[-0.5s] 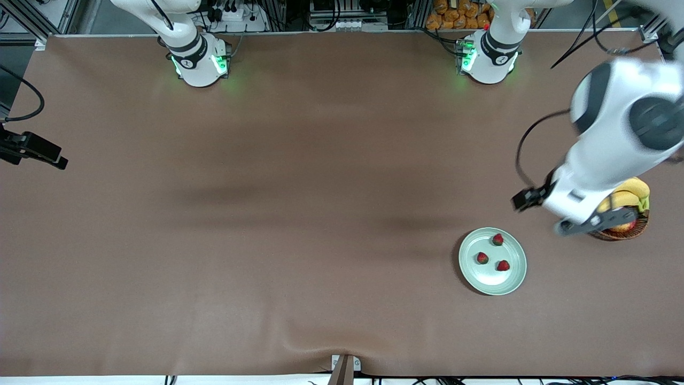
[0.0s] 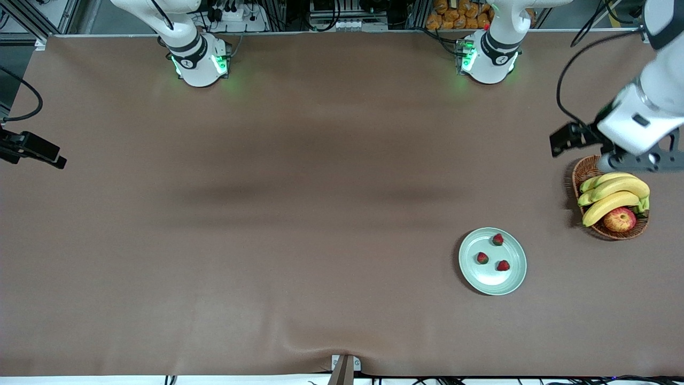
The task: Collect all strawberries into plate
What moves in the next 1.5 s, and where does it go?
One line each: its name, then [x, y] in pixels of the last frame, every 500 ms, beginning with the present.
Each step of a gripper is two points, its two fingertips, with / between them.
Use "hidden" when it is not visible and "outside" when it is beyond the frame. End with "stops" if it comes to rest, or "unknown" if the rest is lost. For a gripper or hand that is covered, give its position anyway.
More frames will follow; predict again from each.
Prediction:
robot's left gripper: [554, 154]/[600, 153] [551, 130]/[598, 132] stops

